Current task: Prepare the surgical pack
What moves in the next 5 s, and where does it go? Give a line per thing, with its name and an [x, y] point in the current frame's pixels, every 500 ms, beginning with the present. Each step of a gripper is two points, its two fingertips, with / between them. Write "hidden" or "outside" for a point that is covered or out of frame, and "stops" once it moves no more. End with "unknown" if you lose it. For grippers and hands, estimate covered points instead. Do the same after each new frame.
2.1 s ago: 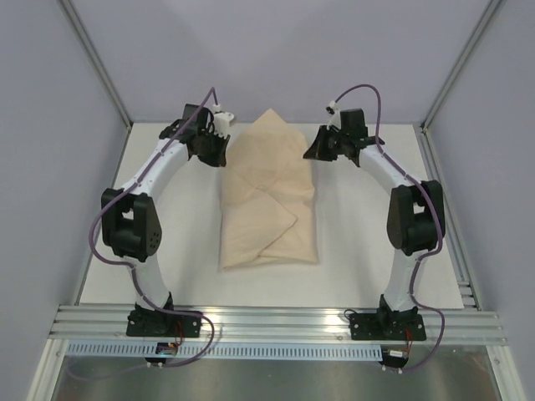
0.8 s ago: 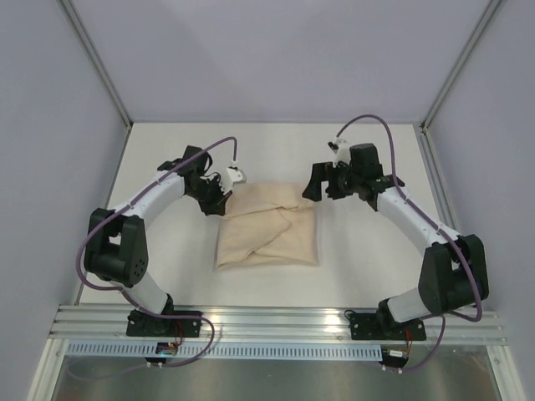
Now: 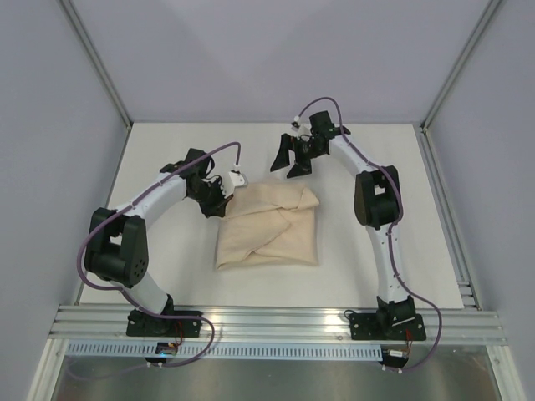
beige cloth surgical pack: [268, 226] [268, 226] [268, 222] [268, 230] [268, 233] stops
robot's left gripper: [224, 215]/[224, 215] [223, 215]/[223, 215] [222, 214]/[222, 214] [219, 214]/[221, 217] [212, 209]/[218, 222] [211, 195]/[225, 208] [215, 216]/[225, 222] [220, 227]/[222, 228] [220, 220]/[220, 220] [217, 220]/[217, 220] [215, 229]/[215, 229]
robot's right gripper: [272, 170]/[288, 176] [272, 183]/[281, 191] [273, 175]/[273, 175] [271, 194]/[271, 194] [277, 238]/[277, 238] [270, 251]/[279, 247] [279, 242]/[299, 231] [311, 230]/[313, 230] [312, 232]/[315, 233] [315, 234]/[315, 234] [309, 240]/[309, 240]

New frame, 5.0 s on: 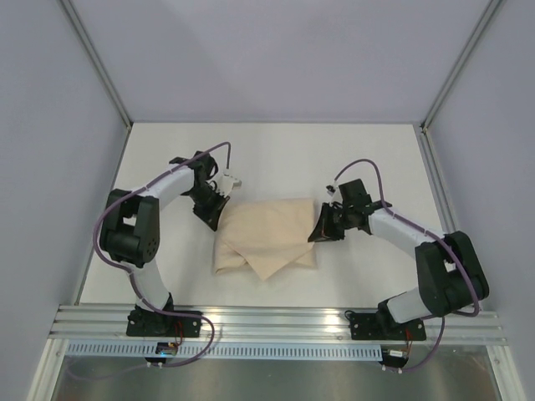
beige cloth surgical pack: [267, 236] [267, 236] [267, 236] [267, 232] [263, 202] stops
robot's left gripper: [215, 229]/[215, 229] [205, 225]/[216, 233] [212, 222]/[226, 235] [213, 235]/[225, 246] [216, 200]/[230, 213] [234, 195]/[242, 217] [250, 206]/[253, 227] [254, 213]/[256, 227] [260, 211]/[263, 224] [260, 217]/[261, 223] [261, 215]/[263, 230]
robot's right gripper: [309, 240]/[309, 240] [306, 236]/[324, 240] [302, 230]/[315, 234] [302, 229]/[304, 230] [297, 184]/[309, 188] [307, 197]/[319, 202] [284, 209]/[289, 212] [278, 216]/[282, 219] [279, 217]/[282, 220] [278, 218]/[281, 221] [276, 224]/[276, 224]

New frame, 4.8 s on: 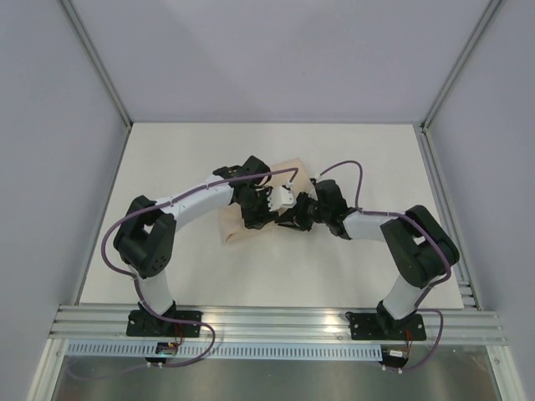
robot's left gripper: [259, 215]/[261, 229] [265, 207]/[268, 225] [267, 210]/[270, 225] [268, 214]/[269, 218] [268, 214]/[268, 214] [266, 205]/[267, 211] [263, 209]/[265, 220] [266, 213]/[267, 217] [267, 212]/[267, 215] [266, 210]/[266, 210] [266, 205]/[266, 205]
robot's right gripper: [276, 220]/[277, 222] [279, 230]/[279, 230] [279, 230]/[279, 230] [279, 228]/[279, 228] [279, 225]/[279, 225] [278, 221]/[278, 221] [280, 221]/[280, 221] [283, 226]/[283, 226] [283, 226]/[283, 226] [282, 222]/[282, 222] [276, 211]/[276, 211]

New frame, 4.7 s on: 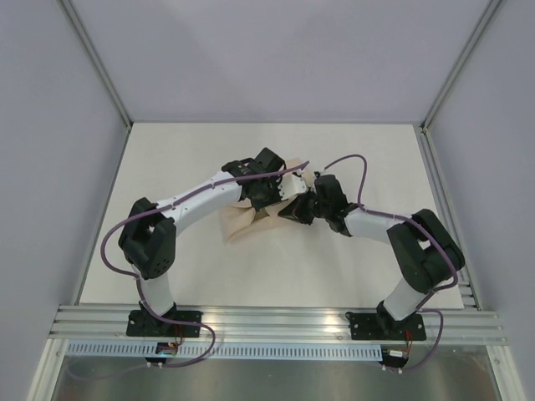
robot's left gripper: [266, 204]/[266, 204] [266, 206]/[266, 206] [259, 204]/[263, 215] [261, 207]/[265, 220] [260, 204]/[268, 221] [274, 191]/[283, 207] [270, 199]/[275, 208] [270, 202]/[270, 202] [271, 207]/[271, 209] [271, 213]/[274, 222] [273, 220]/[275, 230]
robot's right gripper: [280, 213]/[280, 213] [275, 207]/[275, 207] [277, 202]/[278, 203] [277, 201]/[277, 201] [277, 201]/[277, 202] [276, 203]/[276, 203] [278, 204]/[278, 204] [288, 207]/[288, 207] [316, 209]/[316, 209] [307, 195]/[309, 198] [288, 198]/[288, 198]

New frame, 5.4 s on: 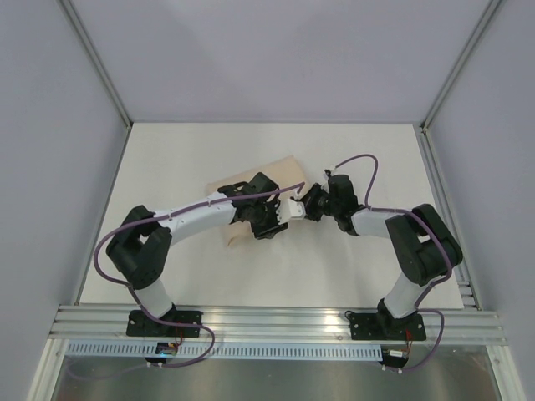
beige cloth surgical pack: [261, 200] [261, 200] [261, 200] [261, 200] [260, 200] [248, 195] [206, 183] [178, 181] [156, 189] [147, 192] [145, 190]
robot's left gripper: [271, 229]/[273, 238] [266, 209]/[268, 212] [263, 216]/[265, 220] [263, 216]/[264, 220] [259, 218]/[261, 224] [222, 185]/[230, 197] [190, 184]/[202, 196] [191, 186]/[203, 198] [192, 186]/[203, 198] stops
robot's right gripper: [288, 208]/[288, 208] [289, 208]/[289, 208] [294, 204]/[296, 206] [298, 191]/[316, 199] [298, 199]/[301, 201] [284, 201]/[286, 204] [217, 203]/[219, 205] [193, 204]/[195, 205] [179, 210]/[181, 210] [171, 213]/[174, 214] [172, 210]/[174, 210]

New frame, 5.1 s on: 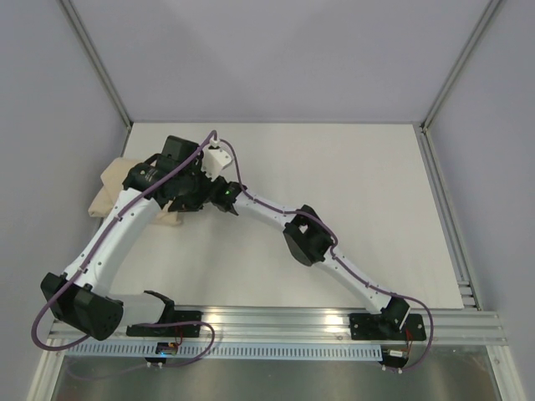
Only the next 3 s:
robot's left gripper: [196, 188]/[207, 200] [196, 188]/[208, 201] [194, 188]/[205, 201] [182, 203]/[196, 219] [157, 237]/[179, 260] stops
robot's right gripper: [173, 207]/[175, 208] [176, 201]/[186, 204] [188, 197]/[208, 202] [229, 191]/[250, 196] [319, 200]/[346, 206] [352, 207]/[381, 215] [353, 206]/[382, 216]

